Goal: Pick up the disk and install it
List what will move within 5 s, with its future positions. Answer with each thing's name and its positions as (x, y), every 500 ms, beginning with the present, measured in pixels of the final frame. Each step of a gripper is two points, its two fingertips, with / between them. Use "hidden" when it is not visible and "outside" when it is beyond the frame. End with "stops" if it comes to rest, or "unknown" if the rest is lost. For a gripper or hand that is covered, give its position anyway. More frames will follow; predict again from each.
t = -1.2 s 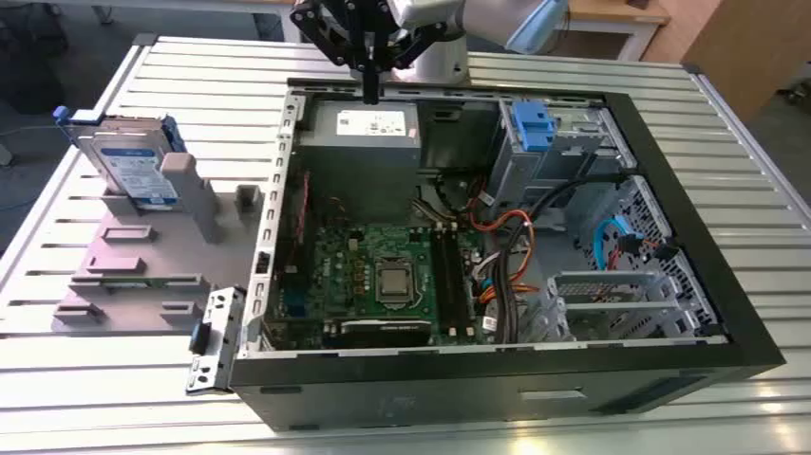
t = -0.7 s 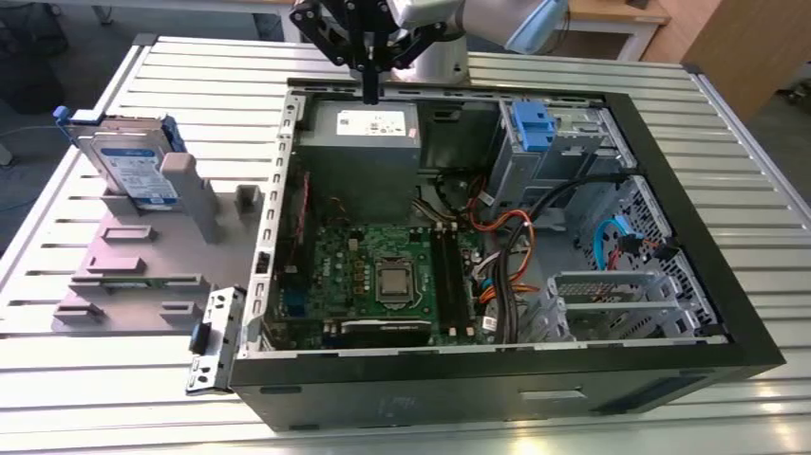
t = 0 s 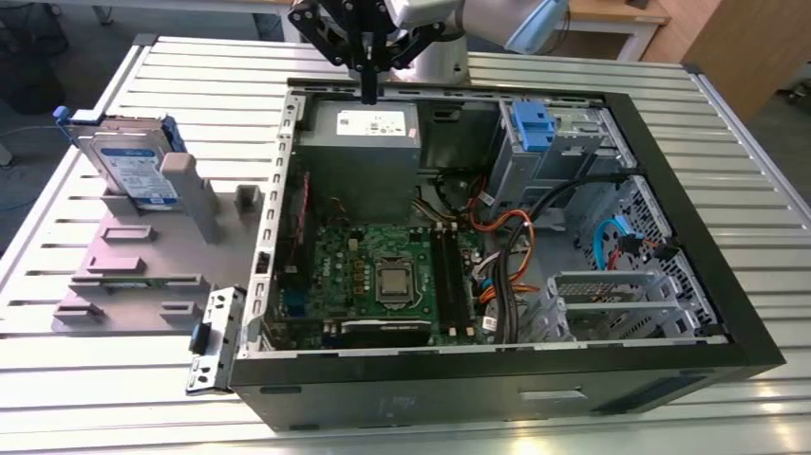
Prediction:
gripper: (378, 111)/(378, 111) (377, 112)/(376, 112) (376, 112)/(375, 112) (374, 112)/(374, 112) (373, 112)/(372, 112) (371, 112)/(371, 112) (368, 112)/(367, 112) (367, 112)/(366, 112) (366, 112)/(365, 112) (339, 119)/(338, 119) (338, 120)/(337, 120)

